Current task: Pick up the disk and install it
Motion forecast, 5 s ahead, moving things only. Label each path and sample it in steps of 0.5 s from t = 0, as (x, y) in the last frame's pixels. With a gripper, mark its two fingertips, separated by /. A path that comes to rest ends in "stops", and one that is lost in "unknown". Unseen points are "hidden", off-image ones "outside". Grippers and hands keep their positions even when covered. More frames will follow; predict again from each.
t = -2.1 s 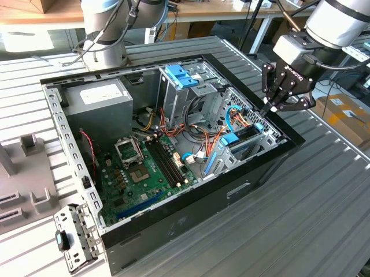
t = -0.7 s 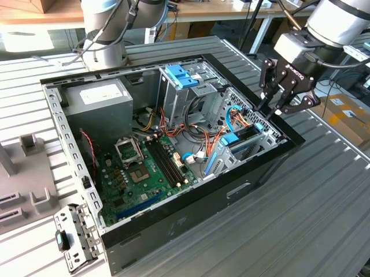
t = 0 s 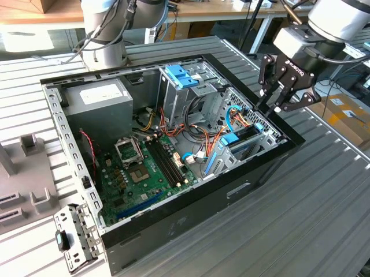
gripper: (262, 105)/(270, 114) (254, 106)/(262, 115) (248, 104)/(255, 113) (247, 103)/(254, 112) (246, 102)/(254, 111) (244, 105)/(251, 114) (242, 106)/(249, 115) (242, 107)/(249, 115) (244, 110)/(246, 112) (244, 110)/(246, 112) (246, 116)/(248, 118)

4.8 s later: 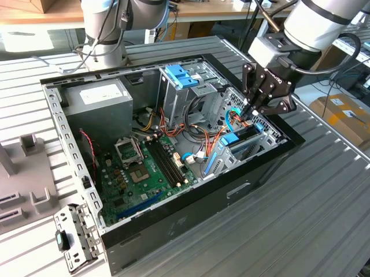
gripper: (246, 113)/(247, 115) (246, 119)/(248, 122) (246, 123)/(248, 125) (245, 124)/(247, 126) (246, 125)/(248, 127) (246, 125)/(248, 127) (245, 127)/(247, 129) (245, 129)/(247, 131) (246, 129)/(248, 132) (247, 127)/(249, 129) (247, 125)/(249, 127)

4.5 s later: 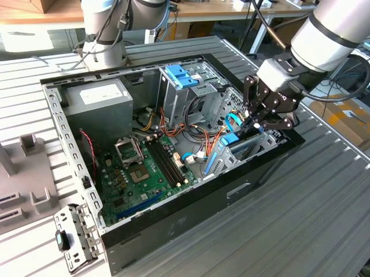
gripper: (247, 127)/(249, 129) (247, 125)/(249, 127) (247, 125)/(249, 127) (247, 125)/(249, 128) (247, 126)/(249, 128) (247, 127)/(249, 129) (246, 128)/(248, 130) (246, 128)/(248, 131) (244, 126)/(250, 133) (246, 120)/(254, 130) (248, 117)/(256, 126)

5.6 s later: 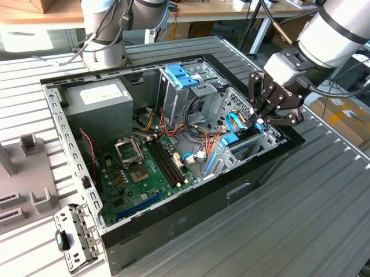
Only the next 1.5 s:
gripper: (251, 121)/(251, 121) (250, 125)/(250, 125) (248, 130)/(248, 130) (262, 117)/(262, 117)

